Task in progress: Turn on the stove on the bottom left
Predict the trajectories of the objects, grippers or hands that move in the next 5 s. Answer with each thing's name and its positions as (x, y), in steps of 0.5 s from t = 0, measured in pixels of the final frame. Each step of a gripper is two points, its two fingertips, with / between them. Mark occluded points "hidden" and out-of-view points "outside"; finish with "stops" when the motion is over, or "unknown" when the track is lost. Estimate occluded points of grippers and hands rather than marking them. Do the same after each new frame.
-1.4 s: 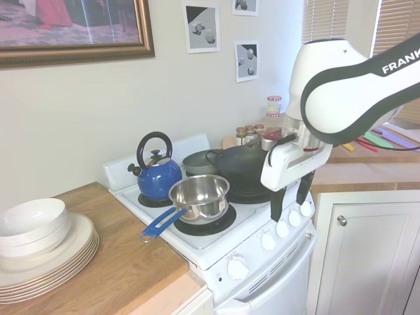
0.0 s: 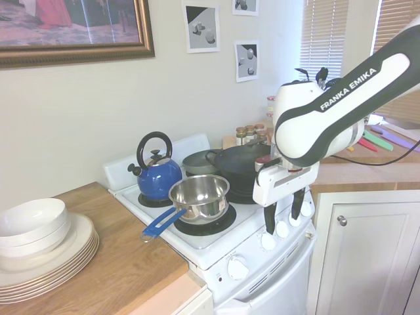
gripper: (293, 219)/(273, 231) (287, 222)/(270, 232) (283, 226)/(272, 233) (279, 227)/(278, 228) (277, 230)/(277, 230) (274, 229)/(274, 229) (272, 233)/(272, 233) (270, 235)/(270, 235) (268, 236)/(268, 236) (267, 241)/(267, 241) (266, 241)/(266, 241)

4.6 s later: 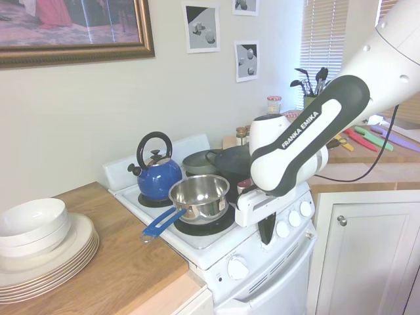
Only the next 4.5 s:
gripper: (267, 241)/(267, 241) (266, 241)/(266, 241) (266, 244)/(266, 244) (267, 246)/(267, 246) (269, 251)/(269, 251) (271, 254)/(271, 254) (272, 259)/(272, 259) (282, 257)/(282, 257) (294, 249)/(294, 249) (295, 248)/(295, 248)

